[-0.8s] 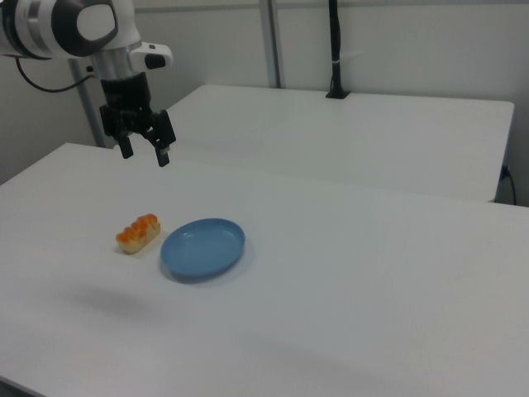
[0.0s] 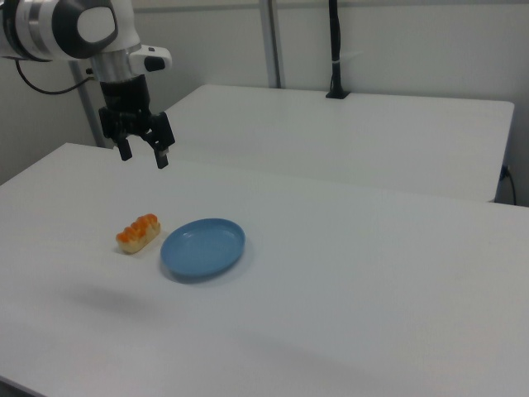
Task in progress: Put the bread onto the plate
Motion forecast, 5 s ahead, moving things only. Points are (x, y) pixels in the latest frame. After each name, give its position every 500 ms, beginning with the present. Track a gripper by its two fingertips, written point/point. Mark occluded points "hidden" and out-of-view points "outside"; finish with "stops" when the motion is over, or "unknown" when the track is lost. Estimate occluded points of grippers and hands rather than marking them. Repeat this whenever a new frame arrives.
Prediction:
orange-topped bread: (138, 233) (138, 233) (138, 233) (138, 233) (138, 233) (139, 231) (150, 232) (173, 237) (196, 242) (210, 245) (210, 245)
gripper: (162, 167)/(129, 160) (162, 173)/(130, 167) (154, 189)/(125, 183) (143, 215)/(118, 208) (153, 235)/(128, 229) (147, 238)/(132, 233) (150, 218)/(142, 216) (197, 219)/(188, 218) (215, 242)/(199, 241) (221, 214)/(191, 211) (205, 171)/(175, 167)

